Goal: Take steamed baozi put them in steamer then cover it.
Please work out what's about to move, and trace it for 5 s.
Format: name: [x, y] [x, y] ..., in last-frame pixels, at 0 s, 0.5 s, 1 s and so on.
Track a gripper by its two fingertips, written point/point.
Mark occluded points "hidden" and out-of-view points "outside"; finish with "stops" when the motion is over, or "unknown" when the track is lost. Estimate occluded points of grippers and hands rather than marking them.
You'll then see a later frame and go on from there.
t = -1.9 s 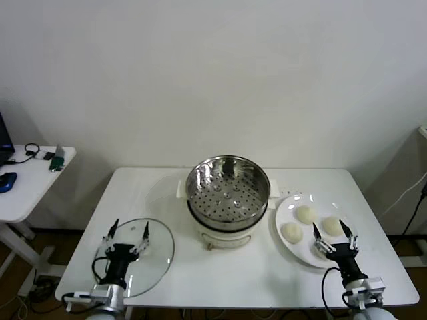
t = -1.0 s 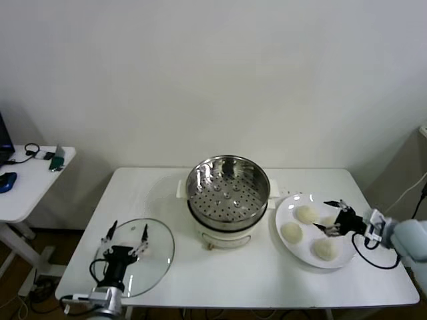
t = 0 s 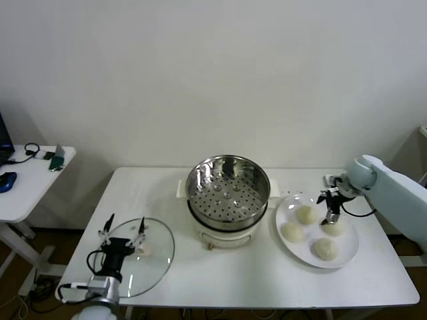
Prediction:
white baozi: [306, 214] [306, 214] [306, 213] [304, 199] [281, 169] [258, 154] [244, 167] [230, 179] stops
robot's right gripper: [317, 206]/[320, 227] [308, 206]/[312, 226] [306, 207]/[310, 223] [303, 192]/[309, 208] [279, 149]/[291, 164] [238, 153]/[257, 160] [224, 173]/[243, 175] [221, 180]/[241, 181] [225, 169]/[249, 170] [262, 158]/[283, 174] [306, 195]/[318, 218]

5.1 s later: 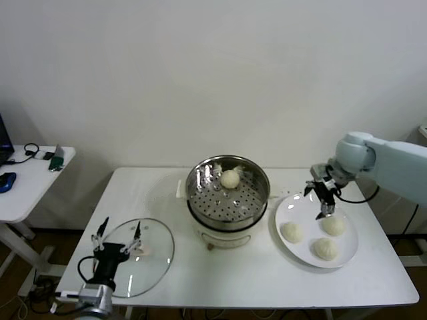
white baozi: [292, 232] [292, 232] [292, 229] [292, 225] [291, 214] [284, 170] [243, 166] [226, 176] [215, 189] [209, 196] [209, 196]
robot's right gripper: [307, 202]/[318, 226] [301, 219]/[309, 242] [291, 222]/[298, 244] [290, 225]/[295, 242] [294, 209]/[298, 226] [285, 161]/[289, 178] [239, 160]/[243, 177] [213, 183]/[217, 200] [208, 188]/[213, 208] [226, 175]/[232, 196] [281, 178]/[290, 201]

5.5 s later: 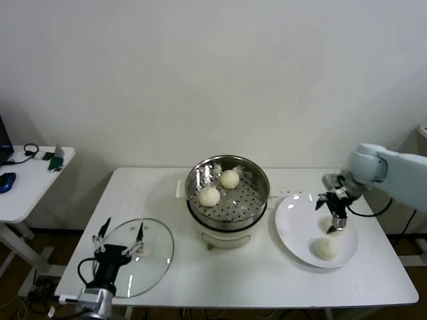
white baozi: [326, 249] [326, 249] [325, 248] [317, 242] [289, 223] [262, 205] [237, 197] [234, 210] stops
robot's left gripper: [110, 220]/[141, 224] [109, 224]/[140, 228] [109, 226]/[140, 230] [109, 227]/[140, 231] [113, 225]/[143, 230] [115, 227]/[145, 232] [114, 230]/[144, 235] [113, 232]/[143, 236] [115, 232]/[144, 236] [118, 227]/[147, 232] [115, 227]/[145, 232]
robot's right gripper: [319, 213]/[330, 237] [326, 237]/[337, 261] [322, 239]/[332, 262] [319, 235]/[328, 254] [302, 189]/[317, 206] [259, 168]/[281, 177] [228, 198]/[250, 199] [224, 213]/[247, 211] [223, 203]/[249, 201] [260, 172]/[283, 185] [317, 191]/[330, 212]

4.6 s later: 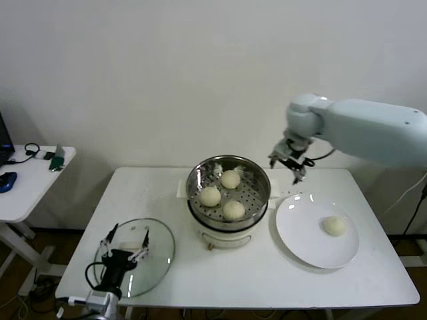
white baozi: [334, 226] [334, 226] [334, 226] [334, 225] [327, 215] [315, 192] [279, 162] [249, 171] [246, 185] [248, 193] [248, 193]
robot's right gripper: [274, 170]/[295, 187] [323, 197]/[335, 219] [337, 214]/[346, 236] [333, 216]/[341, 238] [332, 218]/[338, 236] [320, 195]/[324, 212] [285, 154]/[287, 171] [252, 163]/[254, 180] [250, 183]/[253, 200] [251, 179]/[254, 199] [253, 163]/[256, 184]

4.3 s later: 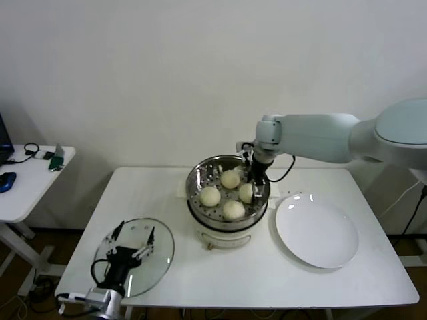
robot's left gripper: [123, 224]/[152, 229] [124, 223]/[153, 229] [121, 219]/[151, 224] [119, 212]/[150, 218] [113, 213]/[143, 221] [116, 227]/[134, 243] [125, 240]/[132, 258] [127, 235]/[131, 252] [126, 227]/[131, 243] [129, 227]/[133, 239] [131, 229]/[132, 231]
robot's right gripper: [251, 183]/[254, 203] [252, 171]/[255, 191] [253, 149]/[252, 171] [265, 138]/[253, 158] [291, 143]/[271, 158] [327, 171]/[302, 178] [350, 192]/[322, 195] [362, 199]/[334, 201] [363, 202]/[334, 205] stops

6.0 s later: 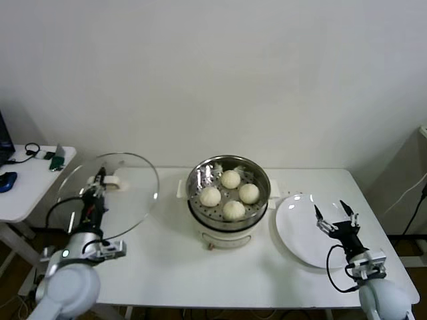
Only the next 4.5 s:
round glass lid: [108, 197] [155, 182] [199, 181] [227, 186] stops
robot's left gripper: [97, 176]/[98, 177] [141, 157]/[142, 159] [189, 155]/[189, 157] [222, 160]/[222, 162] [227, 161]/[227, 163] [226, 162]/[226, 164] [226, 163]/[226, 165] [226, 165]/[226, 167] [226, 164]/[226, 172] [218, 160]/[221, 178]
robot's right gripper: [345, 203]/[318, 206] [333, 204]/[308, 208] [341, 209]/[315, 212] [351, 213]/[324, 216] [353, 215]/[326, 217] stops

